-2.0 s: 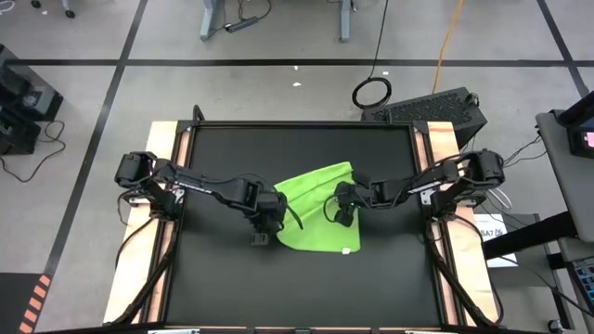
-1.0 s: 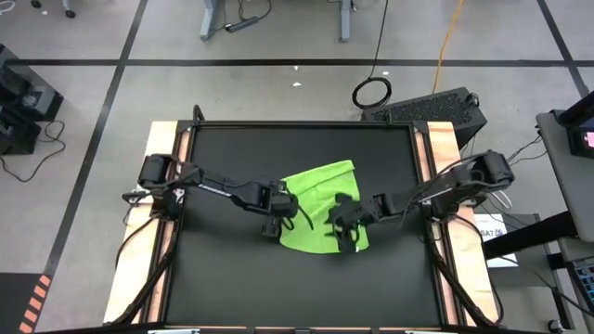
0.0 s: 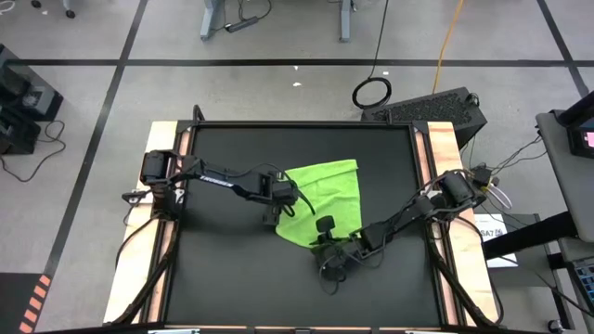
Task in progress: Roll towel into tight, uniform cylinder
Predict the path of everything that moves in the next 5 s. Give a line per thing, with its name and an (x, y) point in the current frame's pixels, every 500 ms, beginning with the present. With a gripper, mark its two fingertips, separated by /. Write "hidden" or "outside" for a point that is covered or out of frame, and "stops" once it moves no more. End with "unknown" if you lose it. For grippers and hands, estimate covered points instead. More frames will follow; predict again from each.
left gripper: (281, 198)/(281, 201) (276, 194)/(276, 198) (279, 196)/(280, 201) (292, 208)/(296, 214) (295, 212)/(307, 220) (290, 209)/(304, 218) (285, 213)/(296, 223) (293, 210)/(302, 219) (283, 214)/(288, 218) (269, 217)/(276, 226) (264, 218)/(275, 233)
right gripper: (310, 244)/(313, 250) (307, 234)/(309, 238) (305, 225)/(307, 228) (306, 219)/(308, 222) (306, 217)/(308, 220) (306, 217)/(308, 220) (306, 217)/(308, 220) (306, 217)/(308, 220) (306, 217)/(308, 220) (308, 221)/(310, 224) (312, 232)/(314, 238)

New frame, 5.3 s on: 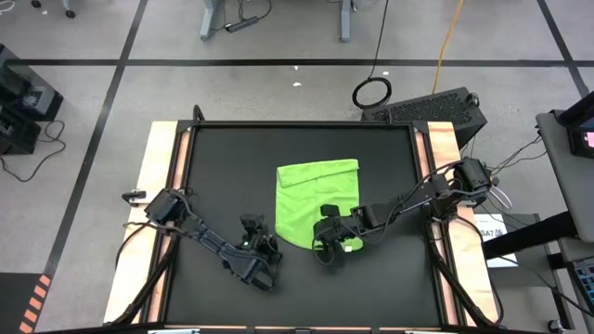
left gripper: (263, 218)/(275, 235) (270, 223)/(279, 237) (268, 226)/(276, 239) (267, 225)/(275, 238) (272, 227)/(278, 239) (280, 230)/(283, 242) (287, 219)/(291, 231) (284, 207)/(291, 217) (284, 203)/(291, 213) (285, 200)/(292, 210) (285, 197)/(292, 206)
right gripper: (315, 238)/(316, 247) (313, 235)/(316, 244) (312, 233)/(315, 243) (310, 221)/(312, 230) (306, 214)/(308, 223) stops

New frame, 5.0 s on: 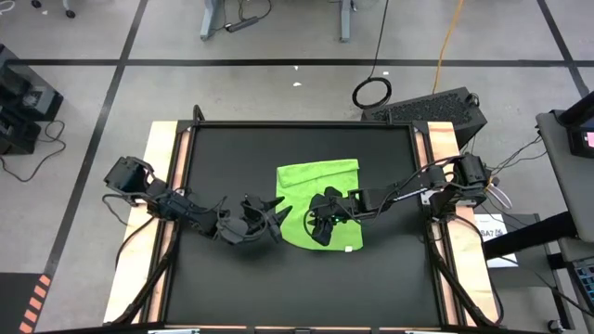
left gripper: (285, 197)/(292, 206) (289, 208)/(295, 218) (272, 224)/(278, 235) (269, 225)/(275, 237) (271, 223)/(276, 235) (273, 223)/(277, 234) (275, 225)/(278, 235) (278, 231)/(282, 240) (281, 242)/(284, 246) (275, 236)/(278, 240) (275, 229)/(277, 234)
right gripper: (309, 213)/(310, 223) (309, 213)/(310, 223) (308, 213)/(309, 223) (305, 213)/(307, 221) (302, 212)/(303, 218) (300, 209)/(301, 214) (300, 204)/(301, 208) (300, 200)/(301, 203) (299, 196)/(300, 200) (299, 197)/(300, 201) (297, 191)/(296, 197)

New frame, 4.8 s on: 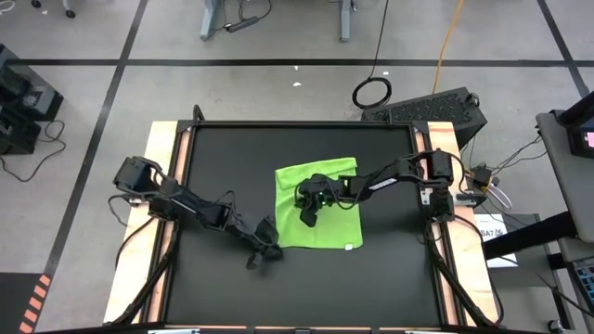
lime green towel: (317, 205) (317, 205) (315, 207) (300, 211) (294, 221) (291, 227) (289, 227) (283, 228) (277, 228) stops
left gripper: (275, 233)/(278, 238) (275, 224)/(277, 228) (271, 223)/(273, 227) (255, 214)/(255, 219) (262, 216)/(262, 221) (272, 229)/(272, 233) (272, 242)/(271, 246) (261, 243)/(259, 247) (249, 243)/(247, 247) (242, 244)/(240, 248) (242, 243)/(240, 247)
right gripper: (299, 199)/(300, 202) (293, 181)/(291, 190) (301, 181)/(300, 187) (325, 182)/(325, 187) (331, 207)/(332, 211) (331, 225)/(332, 229) (329, 224)/(330, 229) (324, 219)/(324, 226) (318, 214)/(319, 223) (312, 209)/(313, 219) (308, 206)/(309, 216)

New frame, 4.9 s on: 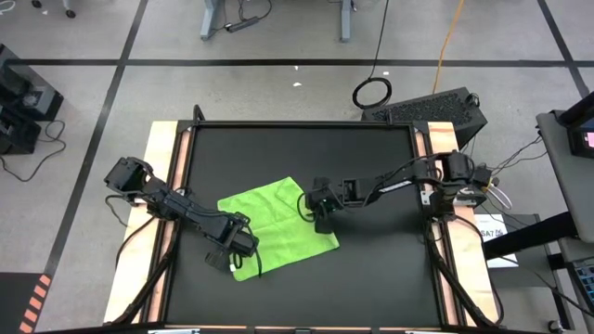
left gripper: (242, 244)/(240, 248) (240, 241)/(238, 245) (239, 238)/(237, 242) (239, 238)/(237, 242) (238, 238)/(237, 242) (238, 238)/(236, 242) (238, 238)/(236, 242) (236, 239)/(235, 243) (235, 239)/(233, 243) (235, 239)/(234, 243) (241, 230)/(239, 233)
right gripper: (307, 206)/(308, 216) (311, 208)/(312, 214) (315, 206)/(316, 210) (314, 201)/(315, 207) (312, 199)/(313, 210) (308, 195)/(309, 205) (304, 192)/(305, 200) (308, 187)/(308, 192) (313, 179)/(314, 183) (314, 194)/(315, 197) (319, 212)/(320, 216)

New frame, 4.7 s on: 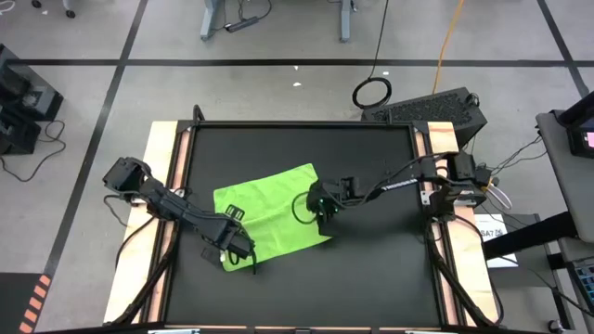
lime green towel: (273, 218) (275, 220) (288, 225) (291, 226) (291, 226) (291, 226) (291, 226) (291, 226) (294, 227) (297, 227) (297, 219)
left gripper: (236, 238)/(234, 242) (245, 224)/(243, 227) (253, 217)/(252, 221) (246, 228)/(248, 234) (236, 243)/(242, 252) (231, 254)/(239, 263) (234, 258)/(239, 264) (236, 262)/(239, 265) (236, 256)/(239, 258) (236, 248)/(239, 250) (241, 233)/(244, 235)
right gripper: (314, 206)/(315, 210) (323, 217)/(324, 221) (338, 233)/(339, 237) (342, 242)/(345, 249) (343, 248)/(349, 260) (344, 254)/(350, 266) (344, 257)/(348, 265) (344, 260)/(347, 264) (348, 257)/(349, 260) (352, 252)/(354, 255) (351, 234)/(353, 237)

